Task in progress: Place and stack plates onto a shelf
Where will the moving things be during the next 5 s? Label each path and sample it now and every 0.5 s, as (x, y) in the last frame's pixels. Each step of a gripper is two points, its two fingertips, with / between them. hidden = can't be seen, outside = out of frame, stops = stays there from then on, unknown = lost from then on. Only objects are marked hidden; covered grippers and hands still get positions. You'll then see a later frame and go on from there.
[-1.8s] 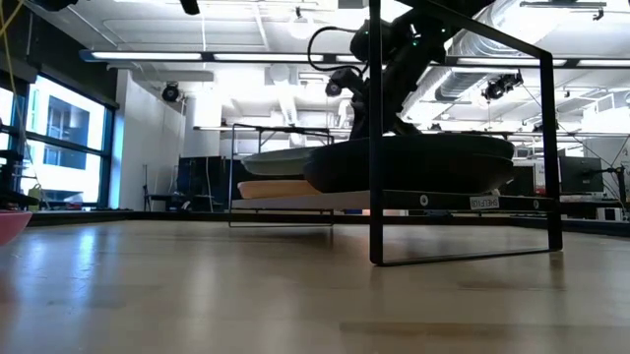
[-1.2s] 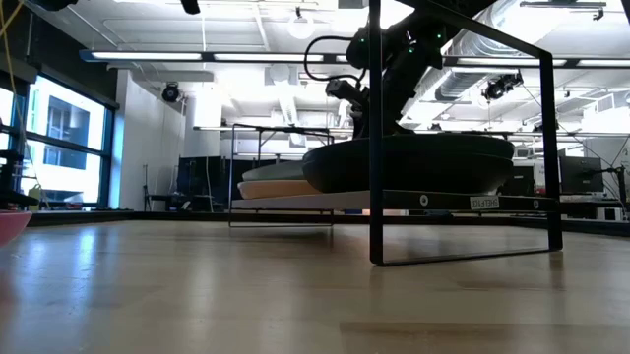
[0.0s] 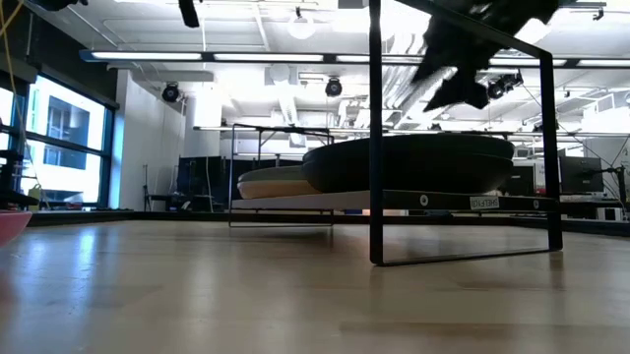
pink plate: (8, 227) (8, 227) (8, 227) (8, 227) (8, 227) (8, 227) (9, 225) (33, 178) (142, 36) (301, 69) (383, 93)
robot's left gripper: outside outside outside outside (102, 52)/(86, 18) outside outside (3, 190)/(1, 189) (177, 54)/(177, 54) (284, 98)/(284, 98) (332, 121)/(332, 121)
robot's right gripper: (413, 89)/(424, 112) outside/(417, 24) outside/(416, 21) outside/(416, 20) outside/(416, 21) outside/(418, 33) (423, 10)/(421, 44) (424, 13)/(422, 47) (425, 18)/(423, 51) stops

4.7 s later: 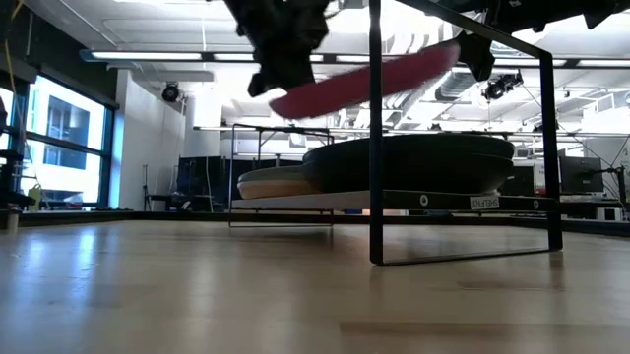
pink plate: (365, 82) (395, 101) (411, 123) (406, 145) stops
robot's left gripper: (316, 105)/(316, 105) (349, 117)/(349, 117) (349, 129)/(350, 127) (347, 122)/(353, 115) outside outside outside outside outside outside (202, 3)/(202, 2)
robot's right gripper: (425, 18)/(423, 51) (424, 19)/(423, 52) (424, 19)/(423, 52) (424, 18)/(423, 51) outside/(414, 16) outside/(414, 9) stops

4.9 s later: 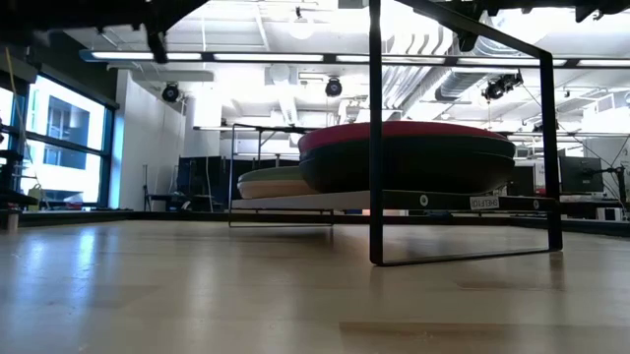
robot's left gripper: outside (179, 37)/(179, 37) (180, 49)/(180, 49) (180, 50)/(180, 50) (173, 52)/(173, 51) (170, 87)/(170, 87) (169, 86)/(169, 86) (170, 88)/(170, 88) (171, 89)/(171, 88) (161, 81)/(161, 81) (159, 79)/(158, 79)
robot's right gripper: outside/(414, 8) outside/(414, 9) outside/(433, 16) (486, 18)/(485, 19) (500, 44)/(500, 44) (502, 79)/(502, 79) (502, 80)/(502, 80) stops

